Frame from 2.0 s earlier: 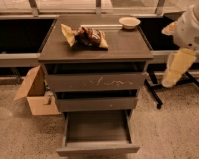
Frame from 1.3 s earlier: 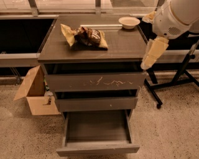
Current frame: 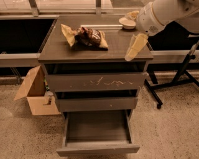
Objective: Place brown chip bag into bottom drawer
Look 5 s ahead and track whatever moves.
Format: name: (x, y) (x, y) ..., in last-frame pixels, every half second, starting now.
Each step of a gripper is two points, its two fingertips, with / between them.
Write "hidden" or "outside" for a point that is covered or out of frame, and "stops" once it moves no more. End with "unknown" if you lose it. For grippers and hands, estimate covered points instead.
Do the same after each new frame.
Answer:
brown chip bag: (85, 37) (85, 37) (85, 37) (85, 37) (85, 37) (85, 37) (84, 36) (83, 36) (82, 35) (80, 34) (78, 34)
robot gripper: (127, 59)/(126, 16) (120, 57)/(120, 16) (113, 55)/(114, 16) (105, 52)/(106, 17) (98, 51)/(100, 18) (92, 50)/(95, 20) (88, 46)/(92, 26) (87, 40)/(90, 29) (87, 37)/(90, 28) (86, 35)/(89, 27) (84, 35)/(87, 27)

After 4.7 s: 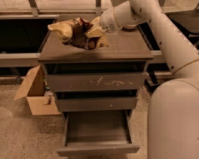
brown chip bag: (80, 34) (77, 36) (75, 42) (75, 58) (77, 66) (80, 74) (84, 85) (88, 94) (92, 102) (96, 110) (100, 117)
robot gripper: (86, 34)/(89, 26) (83, 37)/(86, 28) (82, 42)/(86, 32) (82, 58)/(85, 48) (83, 66)/(86, 57) (86, 74)/(89, 64) (90, 84)/(93, 76) (92, 94)/(95, 85) (96, 101)/(99, 93) (100, 109)/(103, 102) (104, 116)/(106, 110)

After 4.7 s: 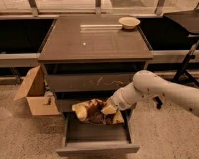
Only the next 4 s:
brown chip bag: (98, 112) (101, 118) (104, 120) (110, 125) (112, 127) (113, 128) (114, 127) (113, 129) (112, 137)
robot gripper: (102, 111)/(104, 104) (104, 117)/(107, 110) (106, 119)/(109, 112) (113, 123)/(115, 118) (114, 126)/(116, 120) (115, 127)/(117, 122) (117, 126)/(118, 122) (115, 127)/(118, 120) (113, 130)/(120, 117)

